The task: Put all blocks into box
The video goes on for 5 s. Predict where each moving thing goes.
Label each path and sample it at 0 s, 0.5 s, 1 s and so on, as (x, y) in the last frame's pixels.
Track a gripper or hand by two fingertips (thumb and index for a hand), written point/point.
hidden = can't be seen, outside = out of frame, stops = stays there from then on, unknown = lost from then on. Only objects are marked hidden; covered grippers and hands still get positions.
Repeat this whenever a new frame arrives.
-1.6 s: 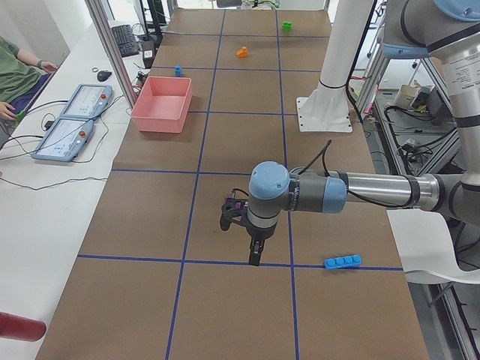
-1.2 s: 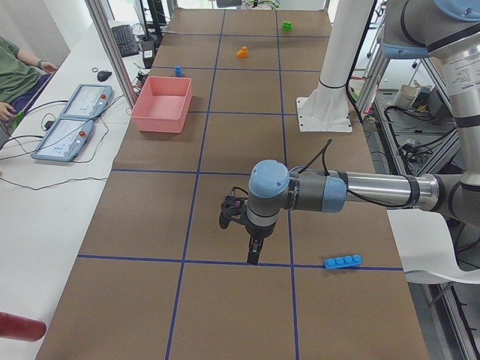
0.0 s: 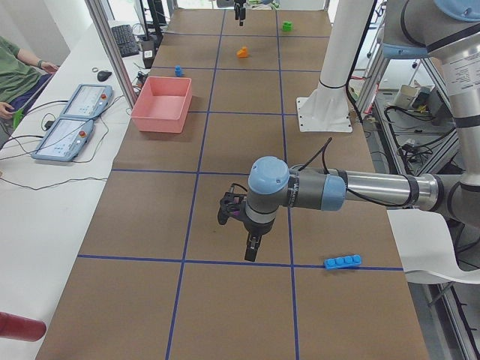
orange block: (242, 52) (242, 52) (242, 52) (239, 51) (236, 49) (219, 49) (193, 50) (178, 61) (169, 76) (170, 82) (172, 88)
robot's right gripper: (242, 25)/(238, 19) (242, 46)/(239, 39) (243, 52)/(241, 45) (245, 55)/(243, 49) (242, 51)/(241, 48) (223, 46)/(223, 43) (196, 50)/(196, 47) (173, 59)/(174, 56) (169, 77)/(170, 73) (173, 87)/(174, 83) (172, 90)/(175, 80)

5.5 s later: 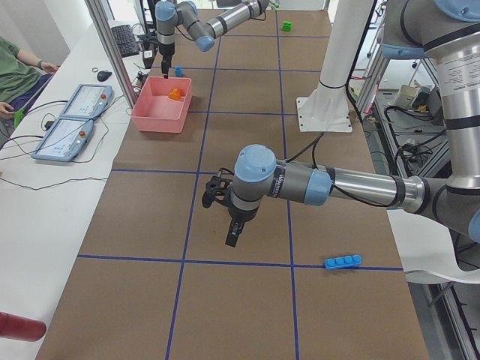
purple block: hidden hidden (234, 206) (234, 206) (234, 206) (234, 206) (234, 206) (234, 208) (227, 192) (220, 176) (200, 151)
robot's left gripper: (232, 243)/(242, 218) (226, 223)/(239, 200) (231, 210)/(247, 191) (232, 209)/(251, 197) (229, 210)/(249, 200) (225, 211)/(245, 202) (225, 213)/(242, 205) (230, 213)/(239, 208) (233, 208)/(239, 205) (226, 182)/(230, 176) (210, 151)/(212, 145)
robot's right gripper: (167, 79)/(170, 68) (178, 57)/(180, 47) (206, 43)/(206, 33) (226, 34)/(225, 25) (237, 31)/(236, 23) (240, 32)/(238, 24) (240, 32)/(238, 24) (240, 32)/(238, 24) (240, 33)/(238, 25) (236, 35)/(234, 27) (231, 38)/(229, 30)

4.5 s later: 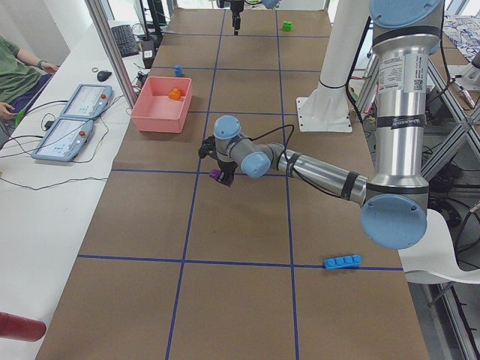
purple block: (221, 177) (201, 151) (181, 126) (163, 103) (160, 104) (165, 108) (170, 112) stops
robot's left gripper: (227, 183)/(231, 177) (211, 152)/(212, 145) (186, 125)/(187, 119) (171, 105)/(172, 100) (167, 106)/(169, 102) (168, 104)/(172, 95) (179, 111)/(185, 98) (201, 145)/(211, 132) (208, 149)/(218, 135) stops
robot's right gripper: (236, 35)/(235, 27) (231, 38)/(229, 30) (227, 40)/(225, 32) (223, 41)/(222, 33) (222, 42)/(220, 34) (220, 43)/(219, 35) (207, 50)/(205, 41) (193, 57)/(190, 48) (184, 65)/(184, 56) (181, 73)/(184, 64) (181, 75)/(183, 68)

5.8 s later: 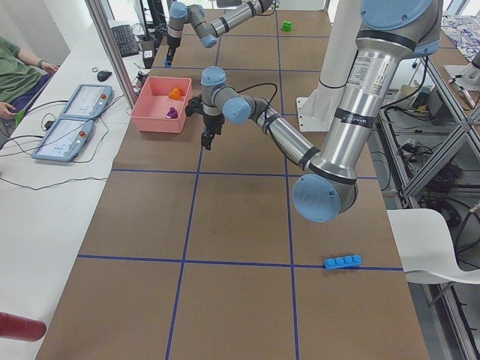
small blue block: (168, 63) (167, 72) (166, 80) (167, 88) (172, 95) (176, 101) (178, 104) stops
robot's left gripper: (208, 150)/(218, 136) (210, 150)/(219, 136) (210, 149)/(219, 135) (212, 147)/(220, 133) (212, 147)/(221, 132) (221, 156)/(228, 140) (240, 182)/(247, 165) (278, 238)/(281, 217) (315, 277)/(312, 251) stops
robot's right gripper: (170, 64)/(171, 61) (160, 57)/(162, 54) (164, 75)/(166, 72) (170, 92)/(173, 88) (171, 96)/(176, 87) (170, 86)/(176, 76) (187, 68)/(191, 59) (216, 51)/(218, 42) (235, 41)/(236, 32) (246, 43)/(245, 34) (250, 42)/(248, 32)

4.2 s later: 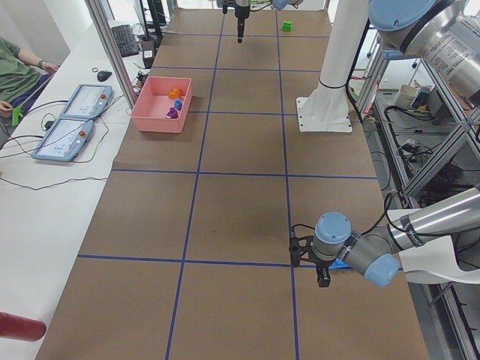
robot's left gripper: (319, 280)/(316, 255) (314, 279)/(311, 254) (317, 275)/(314, 250) (323, 272)/(321, 248) (329, 273)/(328, 250) (334, 275)/(334, 255) (336, 276)/(336, 258) (337, 272)/(337, 263) (336, 256)/(336, 247) (315, 214)/(314, 206) (272, 173)/(270, 165)
robot's right gripper: (240, 43)/(240, 34) (248, 43)/(246, 33) stops

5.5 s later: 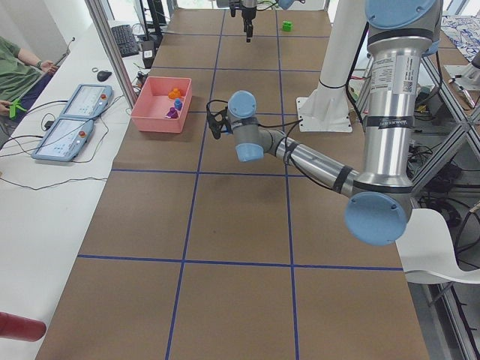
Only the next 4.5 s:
long blue block: (233, 132) (199, 90) (183, 89) (170, 95) (159, 102) (156, 107) (153, 113) stops
hand on the left: (13, 103)/(10, 110) (16, 105)/(21, 112) (14, 104)/(18, 111) (10, 102)/(13, 109) (8, 100)/(9, 108) (11, 102)/(11, 109) (13, 103)/(13, 109) (13, 101)/(14, 107) (13, 98)/(14, 105) (13, 95)/(15, 102)
robot's left gripper: (233, 132)/(230, 125) (197, 93)/(192, 86) (168, 84)/(161, 79) (164, 100)/(158, 96) (162, 106)/(156, 103) (170, 102)/(160, 96) (193, 97)/(179, 87) (216, 117)/(209, 104) (233, 156)/(233, 141) (230, 181)/(237, 166)
robot's right gripper: (249, 42)/(246, 32) (248, 42)/(246, 32) (246, 39)/(243, 29) (244, 36)/(240, 26) (244, 32)/(240, 23) (244, 31)/(240, 22) (245, 27)/(241, 18) (252, 25)/(247, 17) (263, 24)/(258, 17) (279, 22)/(277, 15)

